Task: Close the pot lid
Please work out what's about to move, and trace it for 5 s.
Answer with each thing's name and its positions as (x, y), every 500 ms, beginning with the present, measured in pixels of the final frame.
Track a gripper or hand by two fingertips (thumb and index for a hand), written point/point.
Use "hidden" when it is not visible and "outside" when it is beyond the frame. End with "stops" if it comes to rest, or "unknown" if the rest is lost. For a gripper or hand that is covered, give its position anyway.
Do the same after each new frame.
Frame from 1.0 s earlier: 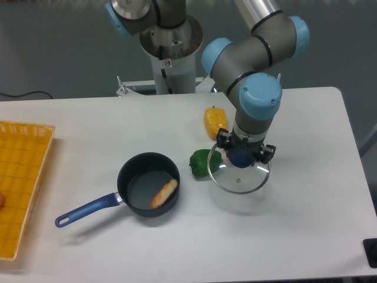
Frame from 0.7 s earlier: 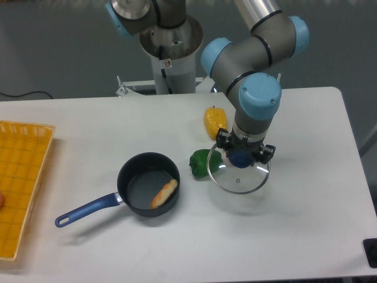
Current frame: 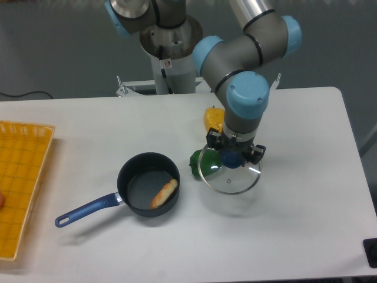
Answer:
glass lid with blue knob: (229, 168) (206, 171) (180, 174) (163, 176) (157, 178) (153, 179) (150, 178) (147, 178) stops
gripper: (238, 162)/(222, 156) (215, 164)/(199, 158) (188, 167)/(171, 161) (169, 169)/(153, 163) (162, 173)/(146, 168) (160, 176)/(144, 170) (156, 175)/(140, 169) (153, 173)/(137, 168) stops

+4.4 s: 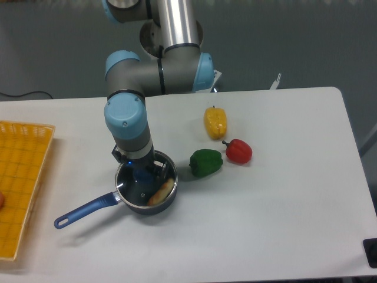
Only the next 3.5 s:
glass lid with blue knob: (146, 179) (146, 179) (146, 179) (146, 179) (146, 179) (145, 179) (141, 180) (115, 208)
dark saucepan with blue handle: (137, 188) (137, 188) (137, 188) (137, 188) (137, 188) (137, 189) (137, 190) (111, 218)
small bread roll: (161, 192) (161, 192) (161, 192) (161, 192) (161, 192) (161, 191) (161, 186) (137, 210)
human hand on the left: outside outside outside outside outside (89, 223)/(75, 207) (108, 242)/(95, 233) (84, 275)/(71, 266)
human hand on the right: outside outside outside outside outside outside (158, 268)/(165, 252) (206, 155)/(223, 141)
gripper: (152, 175)/(137, 170) (153, 175)/(137, 170) (158, 176)/(134, 167) (161, 175)/(131, 164) (166, 169)/(134, 159) (208, 156)/(175, 146) (263, 130)/(230, 117) (294, 117)/(263, 101)

